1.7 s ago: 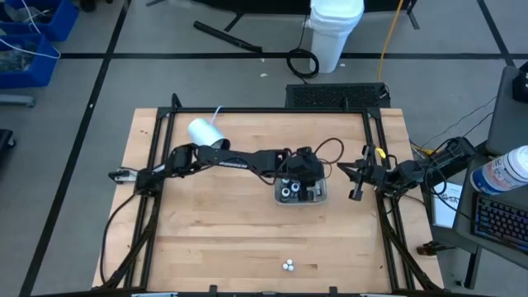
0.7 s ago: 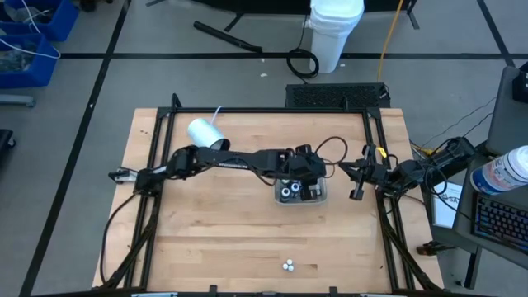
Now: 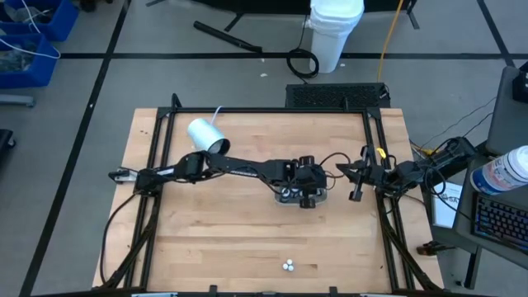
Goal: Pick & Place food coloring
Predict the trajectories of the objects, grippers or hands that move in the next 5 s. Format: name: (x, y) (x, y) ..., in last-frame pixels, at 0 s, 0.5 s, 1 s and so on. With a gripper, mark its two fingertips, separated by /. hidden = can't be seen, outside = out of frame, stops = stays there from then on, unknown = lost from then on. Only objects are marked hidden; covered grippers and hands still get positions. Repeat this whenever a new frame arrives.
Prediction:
robot's left gripper: (318, 180)/(318, 184) (317, 182)/(317, 186) (318, 184)/(317, 188) (318, 186)/(317, 190) (319, 185)/(318, 192) (310, 177)/(309, 184) (274, 188)/(274, 188) (257, 185)/(257, 186) (257, 183)/(257, 185) stops
robot's right gripper: (336, 164)/(336, 164) (336, 164)/(336, 164) (336, 165)/(336, 164) (336, 165)/(336, 164) (336, 165)/(336, 164) (336, 165)/(336, 165) (335, 166)/(335, 166) (333, 167)/(334, 167) (325, 175)/(325, 175) (302, 212)/(302, 212) (302, 257)/(302, 257)

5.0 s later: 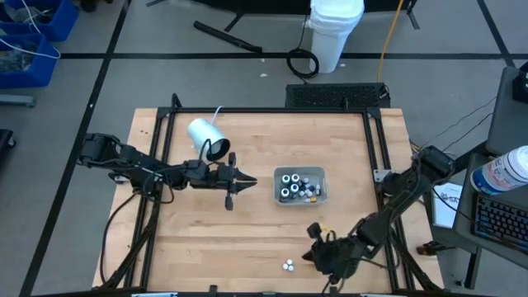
robot's right gripper: (302, 257)/(302, 257) (295, 267)/(292, 263) (292, 276)/(286, 268) (292, 268)/(286, 262) (291, 264)/(286, 258) (290, 265)/(285, 259) (290, 267)/(286, 260) (291, 264)/(286, 257) (290, 266)/(286, 259) stops

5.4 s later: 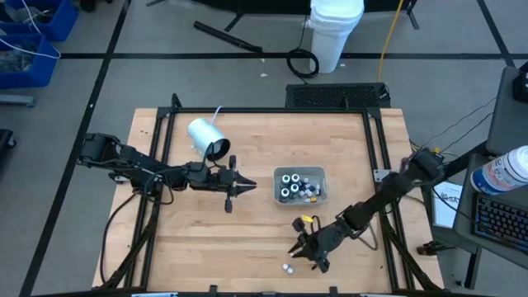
white-capped food coloring bottle: (292, 254) (302, 221) (312, 188) (311, 181) (308, 178) (306, 176) (305, 176) (305, 176) (304, 178) stops
robot's right gripper: (290, 257)/(288, 254) (305, 193)/(306, 190) (310, 181)/(311, 179) (306, 182)/(307, 180) (306, 175)/(308, 173) (302, 173)/(303, 172) (302, 174)/(304, 172) (302, 174)/(304, 172) (300, 175)/(302, 173) (302, 174)/(303, 172) (298, 178)/(302, 173)

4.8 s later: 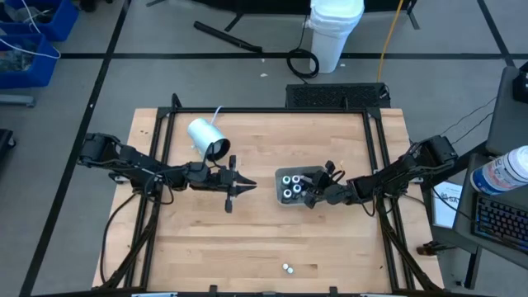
robot's left gripper: (258, 184)/(257, 187) (258, 184)/(257, 187) (258, 184)/(257, 187) (258, 181)/(258, 184) (257, 179)/(257, 182) (268, 218)/(268, 218) (290, 267)/(287, 273) stops
robot's right gripper: (299, 178)/(302, 174) (298, 176)/(302, 170) (315, 174)/(317, 170) (324, 186)/(324, 186) stops

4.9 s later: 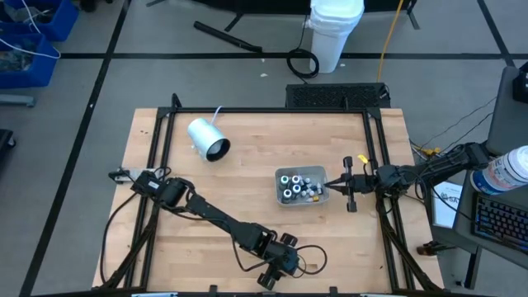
robot's left gripper: (292, 265)/(286, 276) (289, 268)/(287, 272) (301, 243)/(300, 246) (323, 189)/(323, 193) (322, 177)/(322, 180) (323, 171)/(323, 171) (315, 199)/(314, 203) (292, 247)/(287, 254) (279, 241)/(279, 242) (269, 228)/(269, 228) (264, 222)/(263, 223)
robot's right gripper: (324, 186)/(324, 186) (324, 185)/(324, 185) (324, 185)/(324, 185) (326, 188)/(326, 188) (332, 193)/(332, 193) (334, 195)/(334, 195) (332, 197)/(332, 197) (332, 197)/(332, 197) (328, 209)/(328, 209) (311, 236)/(311, 236) (292, 268)/(290, 264)

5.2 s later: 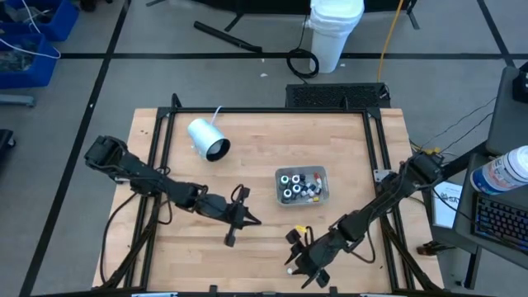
white-capped food coloring bottle: (290, 270) (290, 270) (290, 270) (290, 269) (290, 267) (301, 229) (313, 183) (310, 177) (309, 178) stops
robot's right gripper: (291, 273)/(285, 265) (294, 281)/(285, 269) (291, 278)/(284, 268) (289, 277)/(284, 268) (287, 274)/(285, 271) (296, 231)/(295, 228) (311, 177)/(312, 175) (305, 179)/(306, 177) (304, 180)/(305, 177) (302, 181)/(304, 176) (306, 175)/(308, 169)

